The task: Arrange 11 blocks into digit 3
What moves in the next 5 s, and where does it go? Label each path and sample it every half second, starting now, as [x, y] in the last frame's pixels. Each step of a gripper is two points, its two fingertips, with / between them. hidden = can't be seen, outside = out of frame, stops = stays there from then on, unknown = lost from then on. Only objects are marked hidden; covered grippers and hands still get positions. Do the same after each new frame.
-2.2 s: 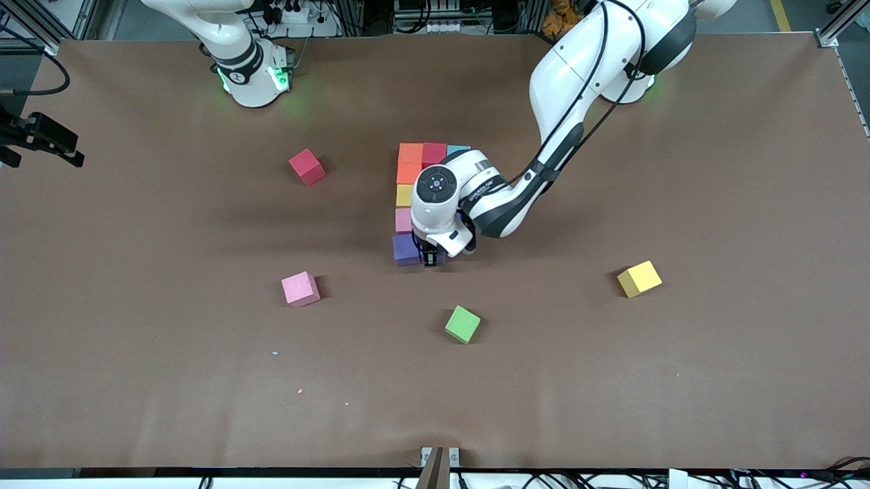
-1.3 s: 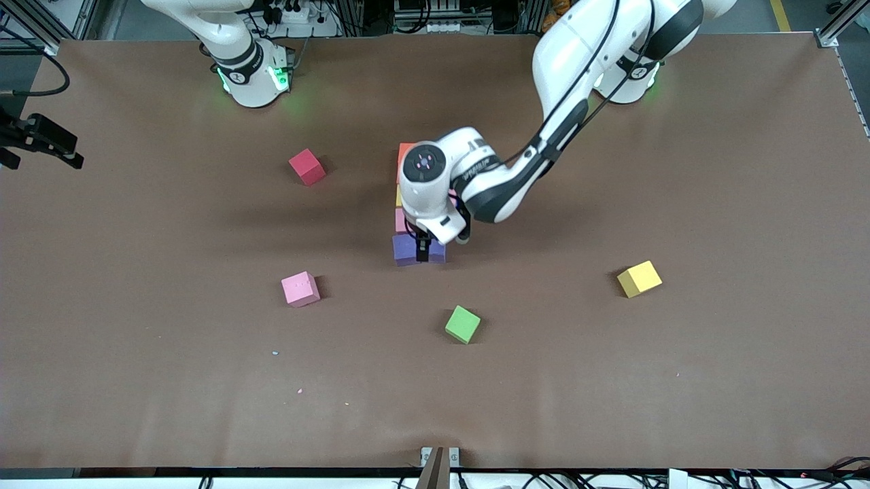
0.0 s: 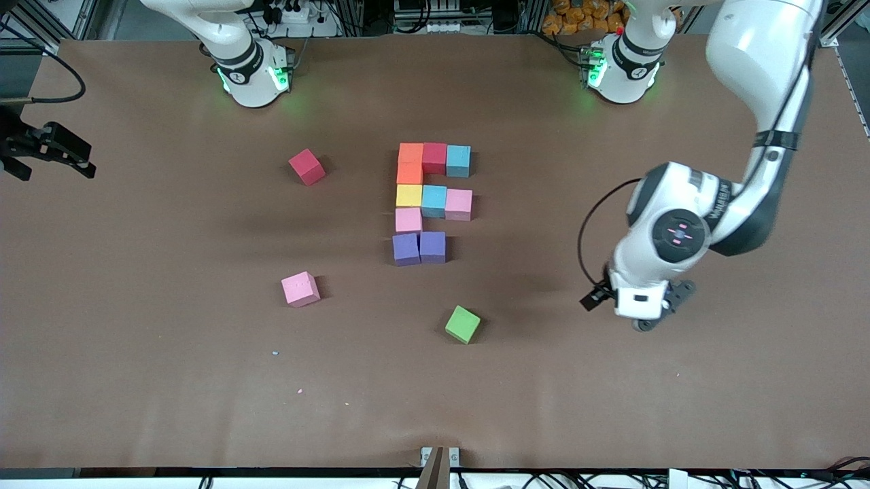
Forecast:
yellow block: hidden [639, 278] [639, 278] [639, 278] [638, 279] [636, 280] [597, 278] [548, 275] [500, 273] [478, 261] [469, 252]
robot's left gripper: [592, 301]/[622, 275] [639, 298]/[673, 278] [648, 294]/[679, 275] [640, 292]/[671, 274] [631, 291]/[661, 274] [631, 288]/[650, 277] [591, 291]/[604, 275] [530, 291]/[536, 271] [504, 284]/[504, 264] [479, 273]/[479, 253] [469, 262]/[471, 242]

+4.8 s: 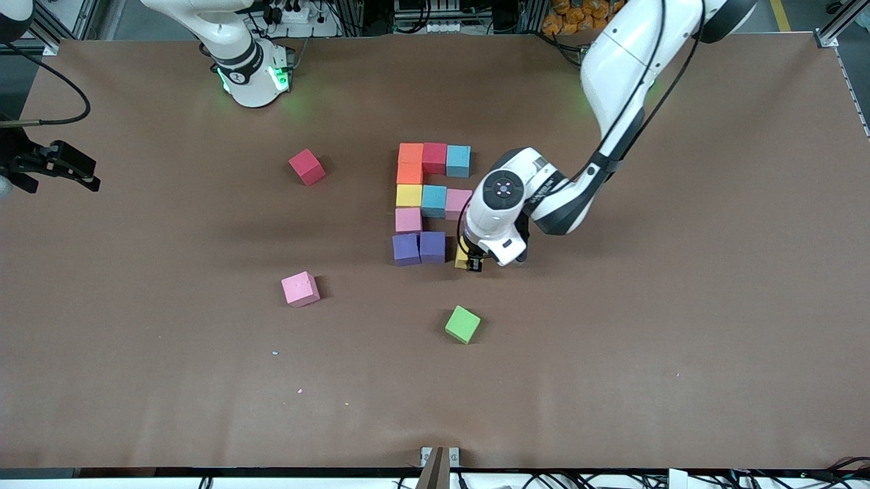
robot's left gripper: [471, 265]/[472, 245] [470, 260]/[470, 241] [466, 254]/[465, 235] [465, 254]/[464, 235] [463, 257]/[462, 238] [460, 258]/[459, 239] [460, 259]/[459, 237] [459, 267]/[457, 234] [460, 261]/[458, 225] [481, 246]/[489, 207] [501, 254]/[527, 221]

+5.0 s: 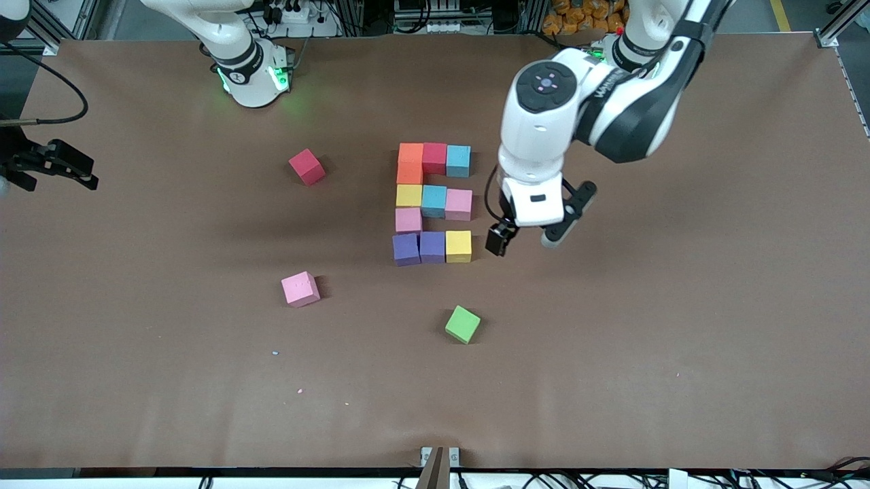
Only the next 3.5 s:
robot's left gripper: [501, 254]/[528, 222] [550, 259]/[586, 231] [624, 233]/[671, 211] [722, 202]/[778, 189] [734, 178]/[790, 170] [702, 169]/[758, 167] [712, 171]/[769, 173] [716, 168]/[774, 166]
robot's right gripper: [36, 186]/[93, 185] [18, 173]/[79, 173] [20, 167]/[81, 166] [33, 162]/[90, 157] [30, 168]/[87, 164] stops

